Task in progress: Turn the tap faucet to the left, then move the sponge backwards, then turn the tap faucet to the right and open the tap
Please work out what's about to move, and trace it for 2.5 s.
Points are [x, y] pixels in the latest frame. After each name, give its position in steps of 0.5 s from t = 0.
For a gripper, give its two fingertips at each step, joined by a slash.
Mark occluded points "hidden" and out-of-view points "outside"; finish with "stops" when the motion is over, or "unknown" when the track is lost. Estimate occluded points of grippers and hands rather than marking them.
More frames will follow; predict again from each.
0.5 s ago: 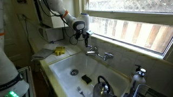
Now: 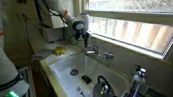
gripper: [86, 47]/[86, 46] [86, 48]/[86, 45] [85, 46]/[83, 42] [85, 47]/[81, 42] [85, 47]/[80, 43] [86, 49]/[80, 45]

